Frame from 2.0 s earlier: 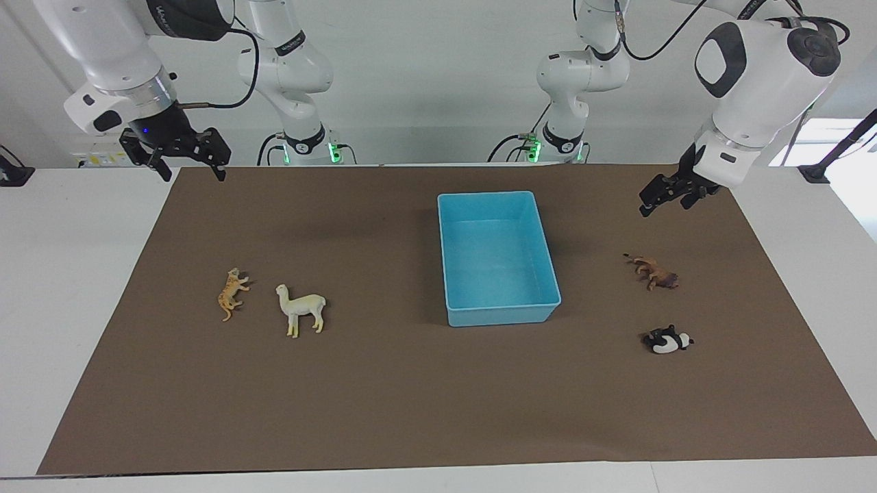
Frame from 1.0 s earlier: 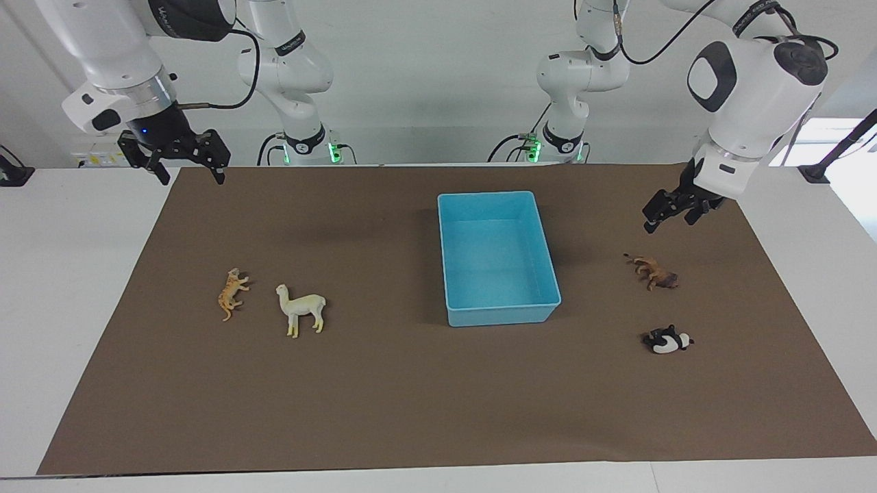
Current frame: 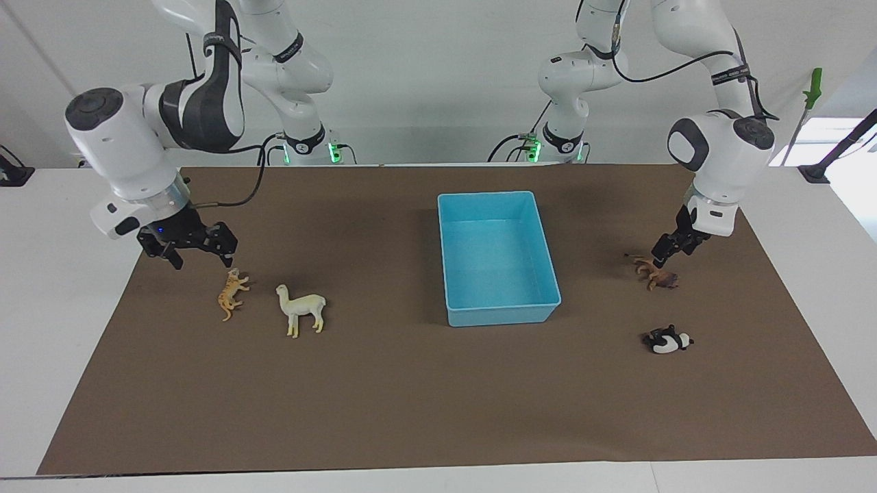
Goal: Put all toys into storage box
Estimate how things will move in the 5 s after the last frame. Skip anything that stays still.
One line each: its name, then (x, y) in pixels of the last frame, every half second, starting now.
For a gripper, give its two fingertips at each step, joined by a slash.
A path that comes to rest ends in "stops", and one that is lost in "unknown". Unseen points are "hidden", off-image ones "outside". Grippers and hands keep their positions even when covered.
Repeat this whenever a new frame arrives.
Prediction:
orange tiger toy: (232, 292) (232, 292) (232, 292) (232, 292) (231, 292) (230, 293) (228, 293) (235, 285) (305, 272) (392, 252) (473, 221)
brown lion toy: (655, 274) (654, 274) (652, 274) (652, 274) (653, 273) (631, 268) (572, 262) (512, 253) (484, 263) stops
robot's left gripper: (660, 267)/(687, 254) (670, 283)/(683, 261) (668, 291)/(673, 267) (664, 293)/(669, 269) (665, 290)/(667, 278) (673, 291)/(677, 279) (593, 289)/(600, 276) (505, 270)/(515, 259) (493, 267)/(516, 245) (598, 290)/(605, 260) (698, 312)/(686, 281)
robot's right gripper: (182, 269)/(228, 267) (207, 293)/(248, 290) (214, 292)/(254, 289) (214, 291)/(252, 289) (211, 292)/(248, 291) (211, 295)/(241, 295) (220, 297)/(232, 297) (216, 286)/(229, 287) (300, 272)/(312, 275) (386, 252)/(397, 256) (459, 207)/(478, 212)

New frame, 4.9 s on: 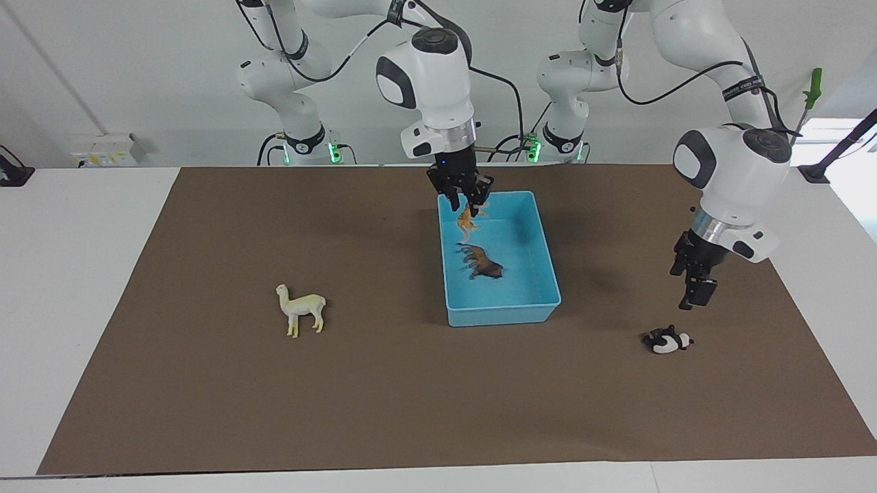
orange tiger toy: (469, 218) (510, 242) stops
cream llama toy: (302, 308) (302, 308) (302, 308) (302, 308) (302, 308) (302, 308) (302, 308) (304, 306) (288, 295) (377, 260) (463, 214)
brown lion toy: (482, 263) (474, 264) (474, 264) (474, 264) (474, 264) (474, 264) (474, 264) (474, 264) (469, 256) stops
black and white panda toy: (667, 341) (667, 341) (667, 341) (667, 341) (667, 341) (665, 335) (659, 318) (538, 286) (494, 291) (486, 295) (486, 296)
robot's left gripper: (688, 308)/(678, 277) (720, 345)/(704, 313) (703, 353)/(689, 320) (699, 354)/(684, 322) (689, 356)/(675, 324) (684, 349)/(678, 336) (689, 339)/(683, 324) (553, 303)/(552, 289) (505, 289)/(509, 272) (548, 276)/(564, 249) (624, 220)/(663, 210)
robot's right gripper: (457, 211)/(473, 216) (399, 209)/(438, 220) (292, 261)/(336, 262) (266, 283)/(308, 273) (255, 287)/(293, 268) (260, 294)/(296, 275) (266, 304)/(299, 286) (277, 301)/(290, 295) (257, 289)/(268, 284) (350, 245)/(362, 244) (453, 184)/(466, 183)

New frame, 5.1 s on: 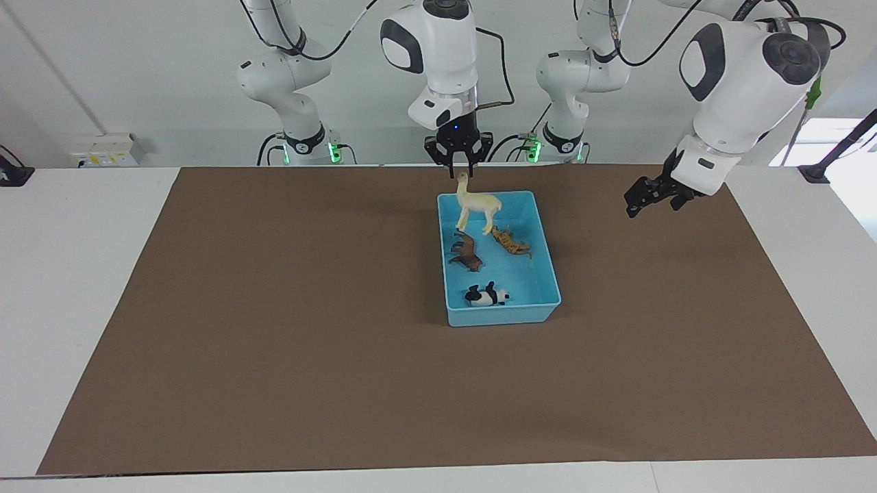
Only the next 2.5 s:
cream llama toy: (477, 205) (486, 226) stops
robot's left gripper: (633, 214)/(673, 207) (631, 195)/(673, 193) stops
robot's right gripper: (453, 177)/(470, 177) (347, 194)/(393, 193) (198, 199)/(247, 200) (177, 196)/(225, 198) stops

